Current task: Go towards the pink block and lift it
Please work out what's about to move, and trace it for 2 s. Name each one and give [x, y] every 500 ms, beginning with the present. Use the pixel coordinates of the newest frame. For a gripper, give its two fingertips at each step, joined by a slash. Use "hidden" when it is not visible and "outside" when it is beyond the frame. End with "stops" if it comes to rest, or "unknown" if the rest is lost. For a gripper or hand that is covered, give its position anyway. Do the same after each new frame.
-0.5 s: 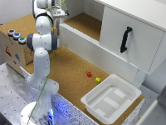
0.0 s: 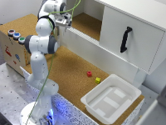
gripper: [65, 32]/[57, 30] [68, 49]/[61, 45] [78, 61]/[72, 56] [88, 66]/[80, 63] [94, 67]/[85, 66]

